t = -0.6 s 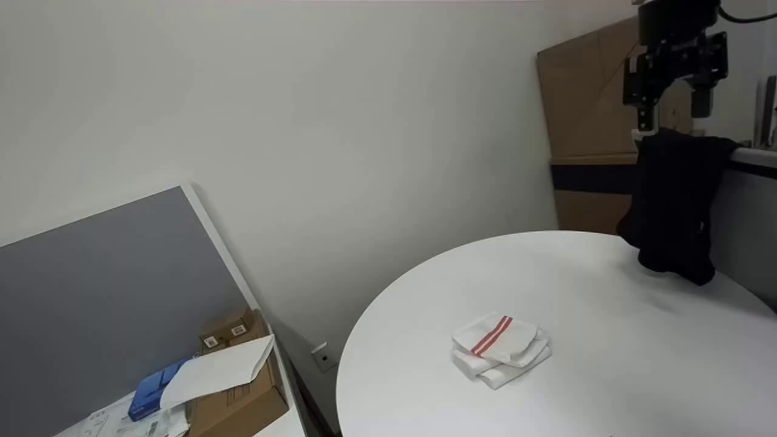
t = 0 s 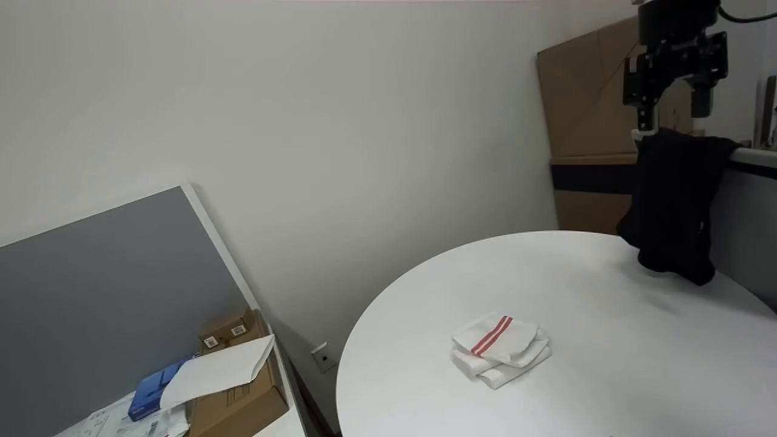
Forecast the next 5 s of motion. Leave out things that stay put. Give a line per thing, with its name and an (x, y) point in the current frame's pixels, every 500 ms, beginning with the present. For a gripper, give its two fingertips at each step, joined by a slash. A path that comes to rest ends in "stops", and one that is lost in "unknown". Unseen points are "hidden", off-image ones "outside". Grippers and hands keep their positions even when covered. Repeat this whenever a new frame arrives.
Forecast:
black shirt: (675, 203) (675, 203) (675, 203) (675, 203) (675, 203) (675, 203) (675, 203) (675, 203) (672, 202) (669, 152) (657, 84)
gripper: (702, 117)/(654, 134) (702, 117)/(654, 134) (707, 99)/(656, 121) (761, 44)/(699, 80) (753, 85)/(694, 118) (718, 99)/(666, 130) (713, 118)/(664, 147) (696, 135)/(674, 148) (682, 135)/(679, 136) (671, 98)/(669, 100) outside

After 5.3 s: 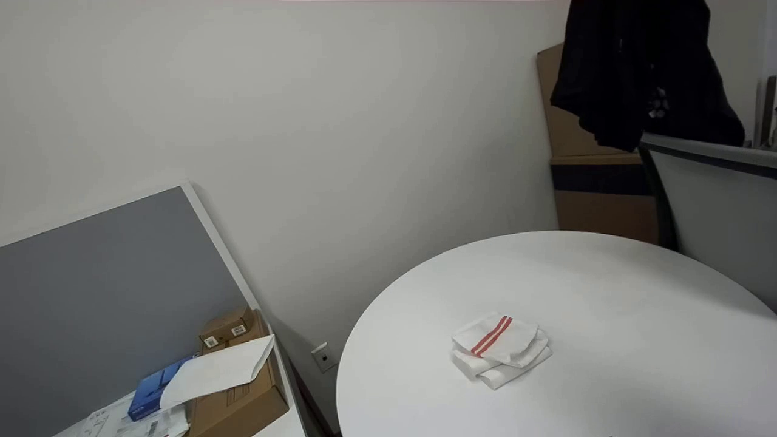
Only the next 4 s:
black shirt: (645, 63) (610, 56) (595, 77) (577, 115) (606, 178) (625, 215) (632, 252) (639, 289) (643, 317)
gripper: outside outside outside (556, 19)/(553, 20) (587, 85)/(585, 87) (606, 130)/(605, 132) (634, 145)/(619, 162) (653, 127)/(619, 161) (675, 136)/(625, 168)

